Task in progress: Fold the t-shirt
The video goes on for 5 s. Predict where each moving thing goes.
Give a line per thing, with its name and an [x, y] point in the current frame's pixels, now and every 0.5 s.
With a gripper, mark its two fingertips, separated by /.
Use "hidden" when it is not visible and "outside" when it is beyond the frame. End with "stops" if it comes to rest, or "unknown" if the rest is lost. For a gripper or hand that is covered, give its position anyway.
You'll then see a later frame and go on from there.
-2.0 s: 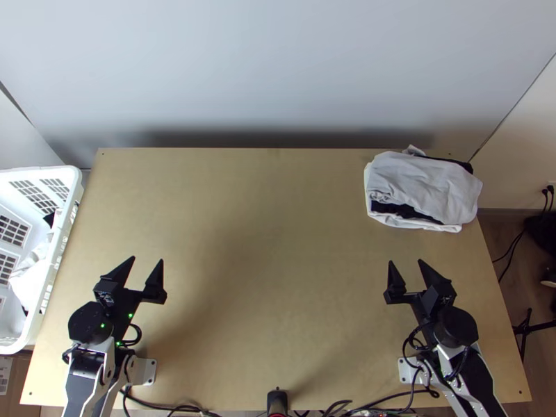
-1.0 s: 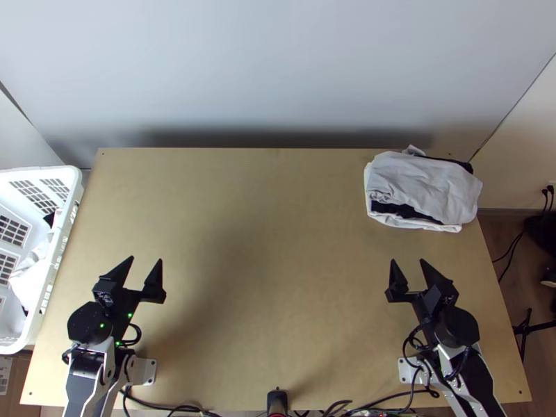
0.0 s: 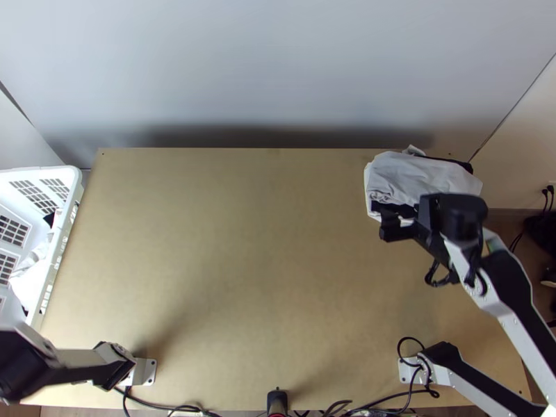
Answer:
white printed t-shirt: [35, 276] [35, 276] [35, 276] [35, 276] [26, 223] [56, 163] [107, 186] [83, 212] [105, 236] [161, 248] [161, 248]
robot's left gripper: outside outside [13, 284]/[33, 263] [38, 271]/[40, 269] outside outside [8, 140]/[8, 140] outside [173, 221]/[180, 221] [196, 235]/[215, 239] [109, 233]/[136, 238]
robot's right gripper: [376, 210]/[413, 204] [364, 203]/[398, 194] [359, 206]/[393, 197] [358, 202]/[393, 193] [359, 191]/[395, 184] [364, 193]/[400, 183] [369, 194]/[405, 186] [366, 195]/[402, 186] [368, 196]/[403, 190] [326, 218]/[357, 204] [250, 285]/[273, 257]

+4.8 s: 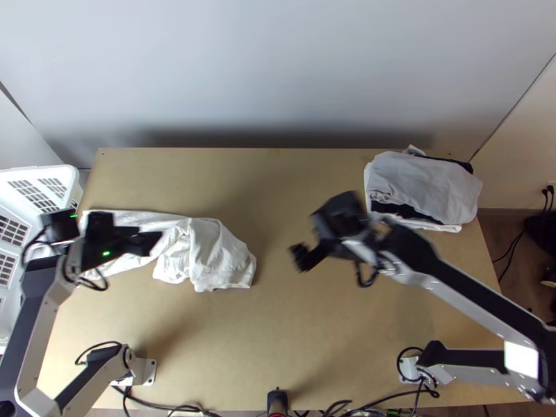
white printed t-shirt: [161, 248] [161, 248] [161, 248] [161, 248] [162, 247] [163, 247] [168, 247] [173, 246] [185, 223] [202, 186] [231, 234]
robot's left gripper: [140, 230]/[163, 236] [89, 241]/[117, 243] [80, 250]/[110, 248] [63, 256]/[95, 252] [67, 254]/[98, 250] [78, 256]/[101, 253] [103, 260]/[131, 263] [124, 248]/[149, 258] [129, 221]/[129, 221] [68, 127]/[68, 127] [99, 216]/[99, 216]
robot's right gripper: [281, 254]/[308, 233] [212, 308]/[229, 272] [176, 321]/[184, 284] [174, 295]/[184, 262] [198, 272]/[211, 243] [207, 254]/[209, 250] [216, 245]/[218, 241] [225, 238]/[228, 234] [232, 212]/[235, 208] [296, 125]/[301, 122] [344, 188]/[348, 183]

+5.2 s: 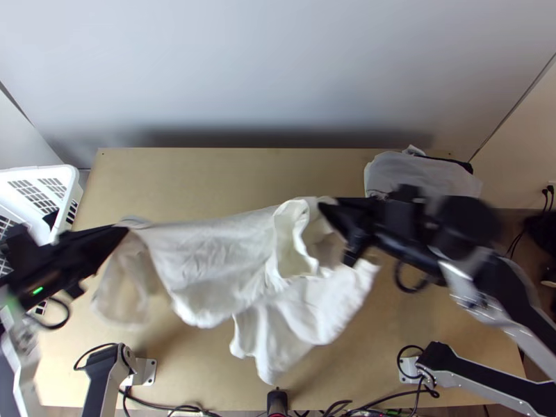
white printed t-shirt: [246, 276] [263, 248] [263, 248] [263, 248] [263, 248] [264, 248] [273, 236] [289, 216] [299, 208] [289, 247] [278, 302]
robot's left gripper: [131, 226]/[131, 226] [131, 220]/[142, 212] [129, 251]/[150, 254] [130, 259]/[152, 273] [141, 251]/[162, 268] [155, 252]/[174, 268] [160, 243]/[161, 243] [170, 212]/[170, 212] [140, 168]/[140, 168] [113, 168]/[113, 168] [123, 251]/[123, 251]
robot's right gripper: [314, 203]/[318, 199] [308, 199]/[312, 198] [304, 202]/[307, 201] [307, 199]/[311, 199] [310, 197]/[313, 197] [313, 196]/[316, 195] [317, 190]/[320, 189] [339, 176]/[342, 176] [403, 135]/[407, 134] [421, 178]/[423, 176] [393, 294]/[392, 288]

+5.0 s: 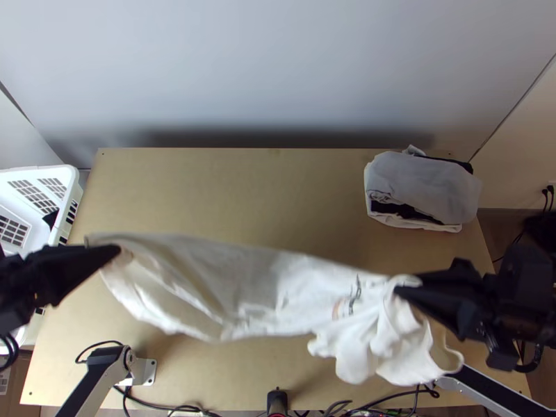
white printed t-shirt: [278, 302] [276, 334] [277, 308] [277, 308] [277, 308] [276, 308] [274, 294] [268, 239] [259, 290] [255, 333] [272, 256]
robot's left gripper: [123, 251]/[123, 251] [166, 257]/[166, 257] [180, 228]/[180, 228] [179, 232]/[179, 232] [180, 233]/[180, 233] [179, 231]/[179, 231] [166, 211]/[166, 211] [127, 170]/[127, 170] [80, 271]/[79, 272] [130, 250]/[130, 250] [126, 166]/[126, 166]
robot's right gripper: [393, 294]/[392, 288] [350, 312]/[350, 308] [344, 223]/[351, 226] [354, 203]/[372, 218] [339, 259]/[360, 277] [331, 285]/[346, 295] [337, 217]/[337, 217] [374, 183]/[374, 183] [441, 296]/[441, 296] [373, 299]/[373, 299] [380, 173]/[380, 173]

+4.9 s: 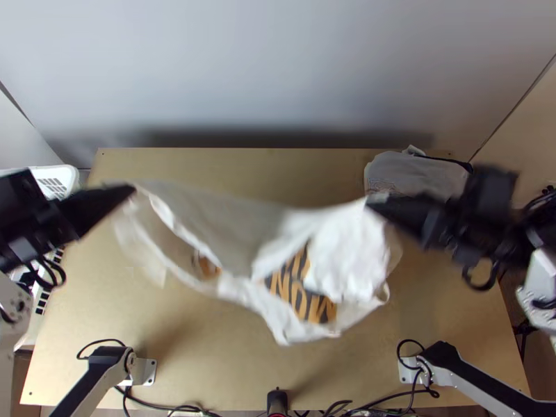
white printed t-shirt: [269, 254] [284, 263] [283, 328] [270, 290] [267, 273] [268, 268] stops
robot's left gripper: [140, 186]/[140, 186] [9, 170]/[8, 170] outside [163, 180]/[163, 179] [165, 192]/[165, 192] [189, 182]/[189, 182] [185, 168]/[185, 168] [188, 169]/[188, 169] [188, 164]/[188, 164] stops
robot's right gripper: [361, 205]/[361, 205] [555, 190]/[555, 190] outside [350, 211]/[350, 211] [353, 187]/[353, 187] [352, 170]/[352, 170] [353, 162]/[361, 168] [344, 174]/[364, 193] [333, 206]/[354, 222] [327, 210]/[342, 220] [331, 200]/[331, 200]

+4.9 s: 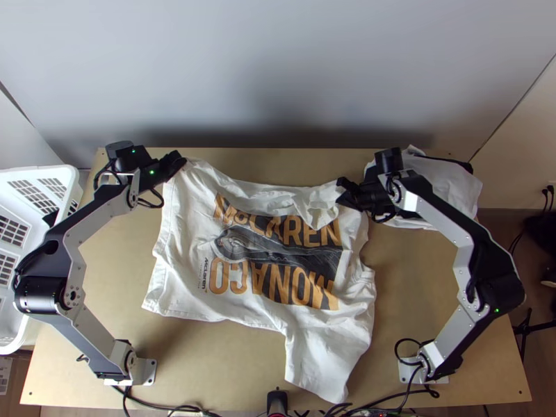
robot's left gripper: [187, 162]/[187, 162] [186, 164]/[187, 164] [190, 168]/[190, 168] [192, 169]/[192, 169] [191, 168]/[191, 168] [186, 167]/[186, 167] [186, 168]/[186, 168] [186, 168]/[186, 167] [183, 170]/[183, 170] [183, 174]/[183, 173] [175, 174]/[189, 160]
robot's right gripper: [333, 200]/[333, 200] [327, 187]/[327, 187] [334, 125]/[357, 133] [320, 180]/[346, 189] [300, 192]/[324, 192] [311, 152]/[312, 152] [310, 182]/[331, 182] [303, 201]/[327, 195] [308, 162]/[309, 162] [308, 143]/[334, 147] [329, 138]/[358, 144]

